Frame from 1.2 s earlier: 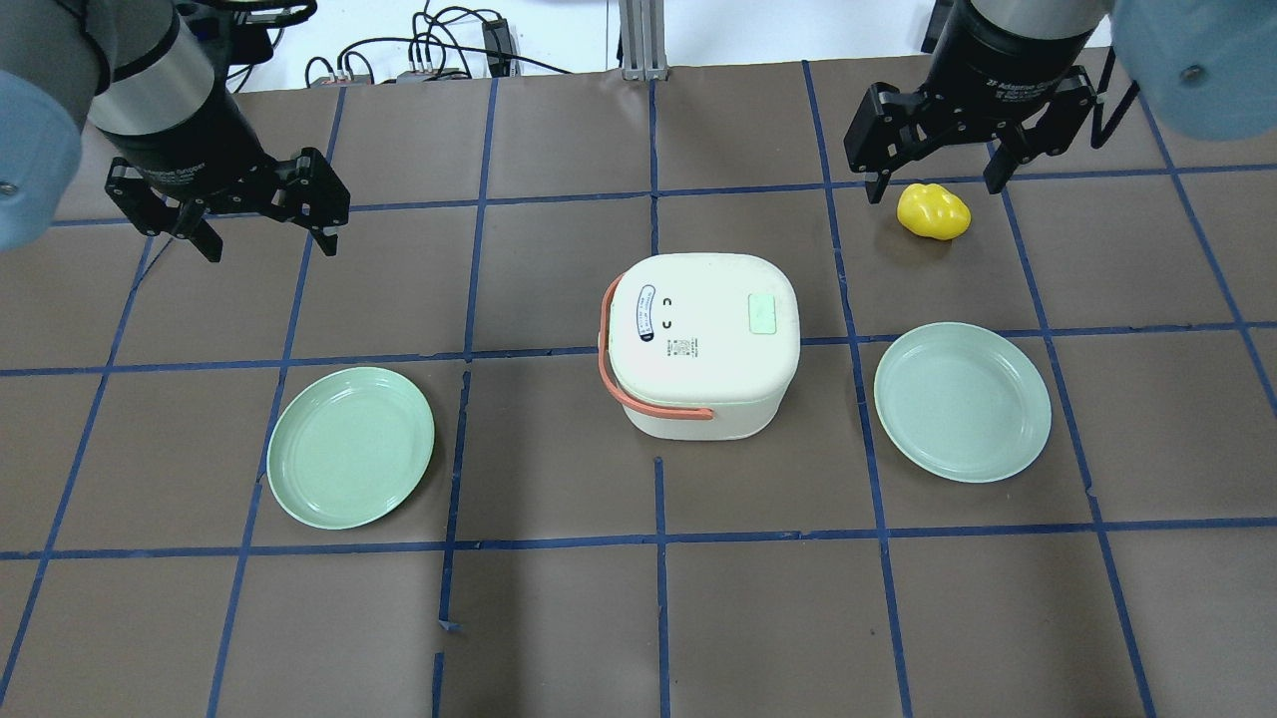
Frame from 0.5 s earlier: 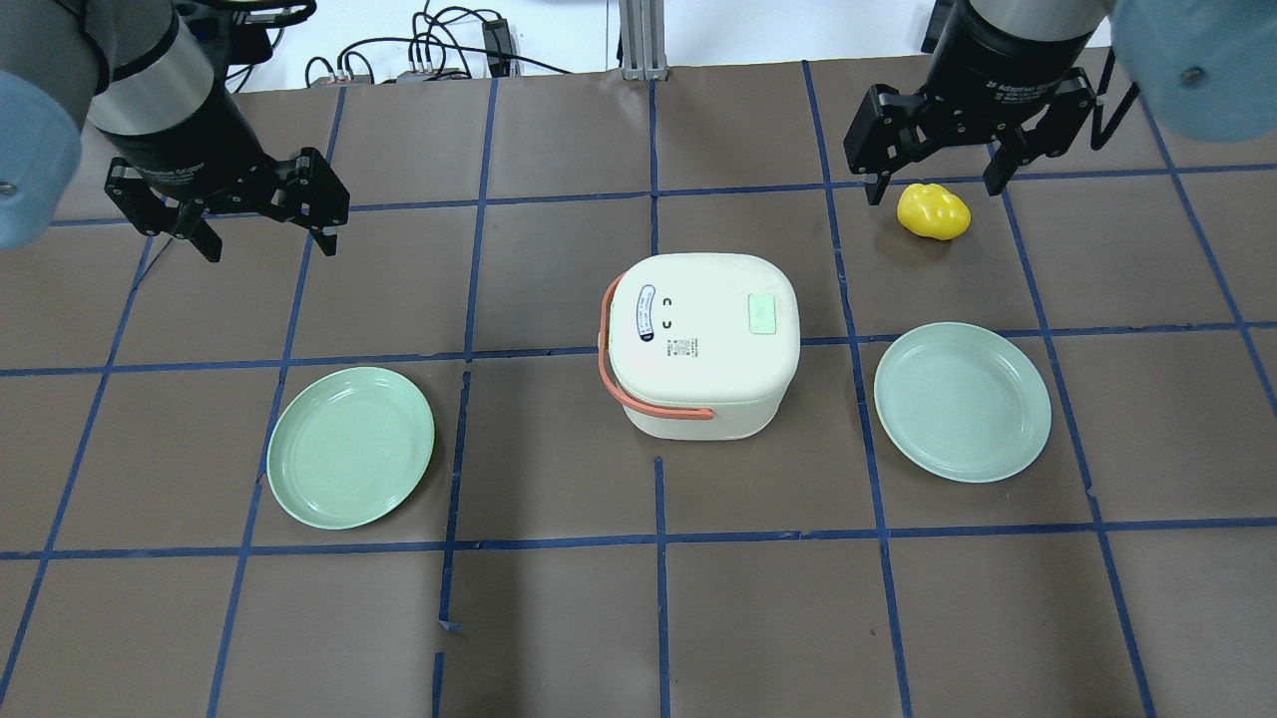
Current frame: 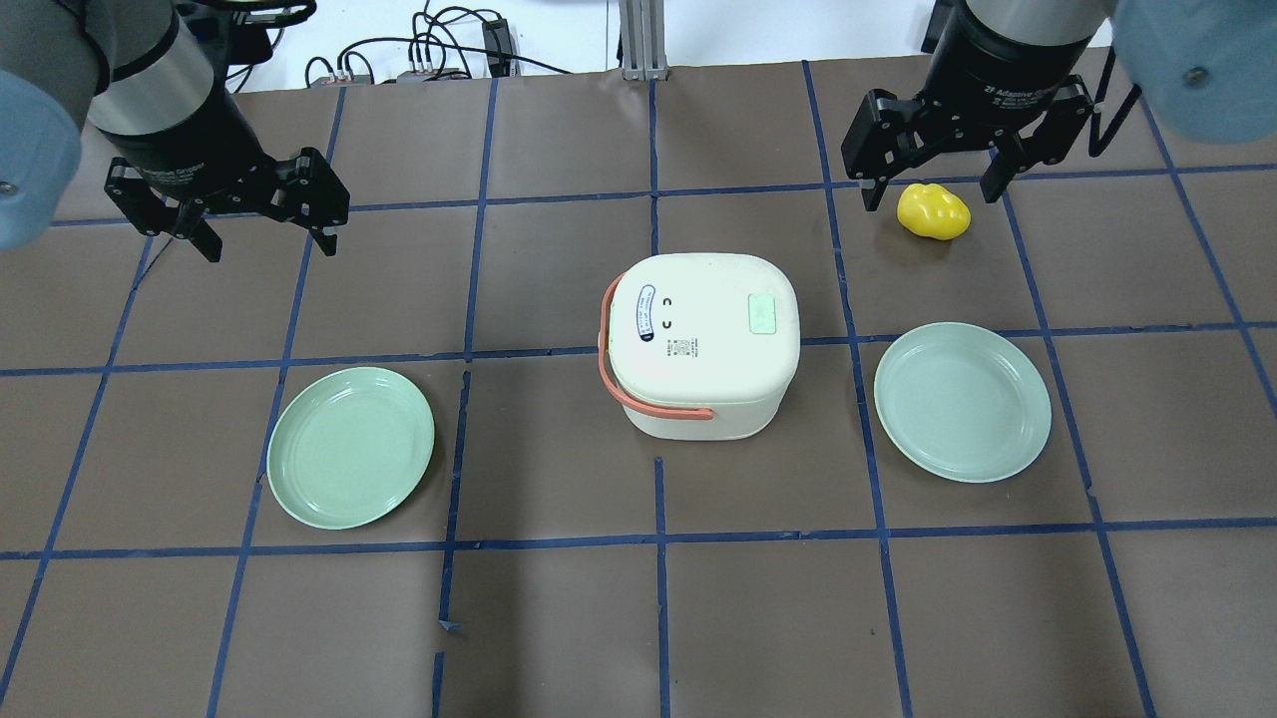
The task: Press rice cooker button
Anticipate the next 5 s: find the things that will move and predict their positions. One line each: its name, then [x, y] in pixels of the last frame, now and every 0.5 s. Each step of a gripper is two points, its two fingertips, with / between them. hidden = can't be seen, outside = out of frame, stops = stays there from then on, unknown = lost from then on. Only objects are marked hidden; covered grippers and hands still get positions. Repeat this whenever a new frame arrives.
white rice cooker lid: [704, 329] [704, 329] [704, 329] [704, 329] [704, 329] [704, 329] [704, 329] [704, 329] [704, 329] [704, 324] [662, 300]
robot's right gripper: [873, 201]/[983, 193] [864, 206]/[973, 201] [849, 241]/[913, 241] [806, 273]/[807, 273] [793, 290]/[793, 290] [764, 300]/[765, 301] [763, 305]/[764, 305] [763, 306]/[763, 306] [763, 308]/[763, 308] [762, 295]/[763, 295] [789, 231]/[802, 232]

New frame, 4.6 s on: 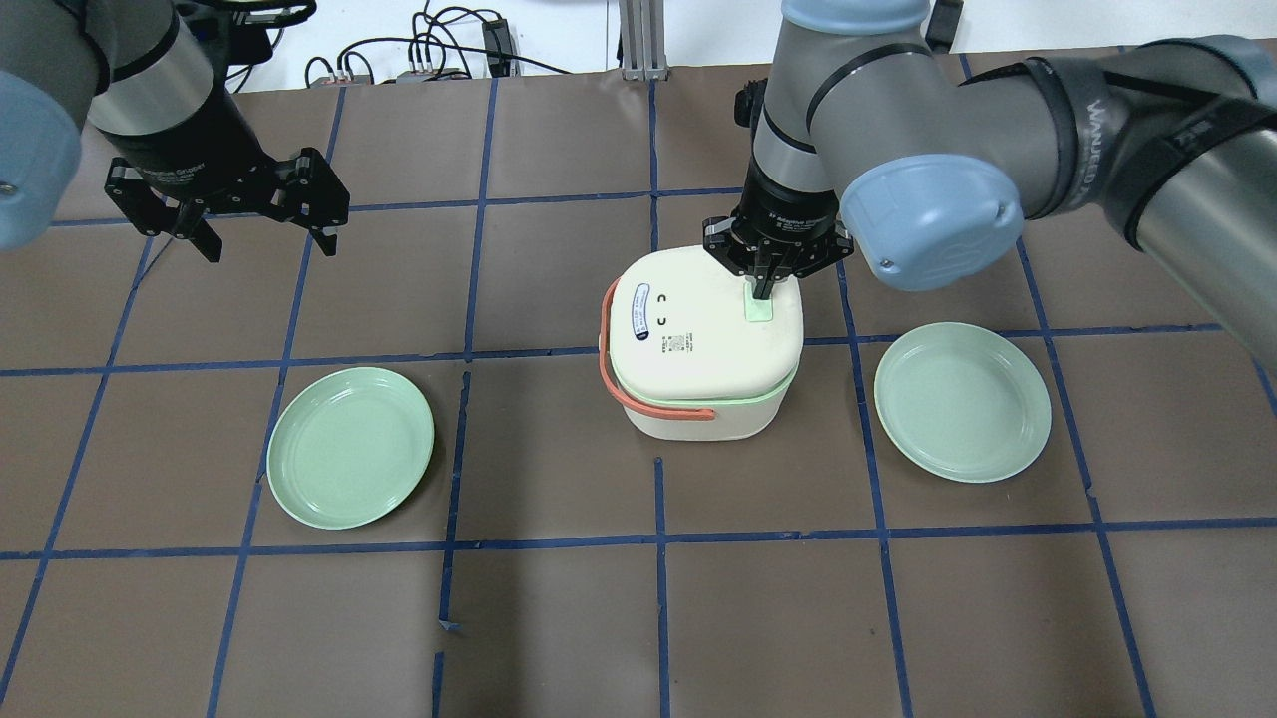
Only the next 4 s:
white rice cooker lid: [704, 323] [653, 295] [619, 277] stops
robot's right gripper: [762, 289]/[764, 289] [807, 215]/[823, 216] [879, 182]/[944, 181] [876, 172]/[985, 172] [874, 177]/[981, 178] [873, 174]/[979, 174] stops

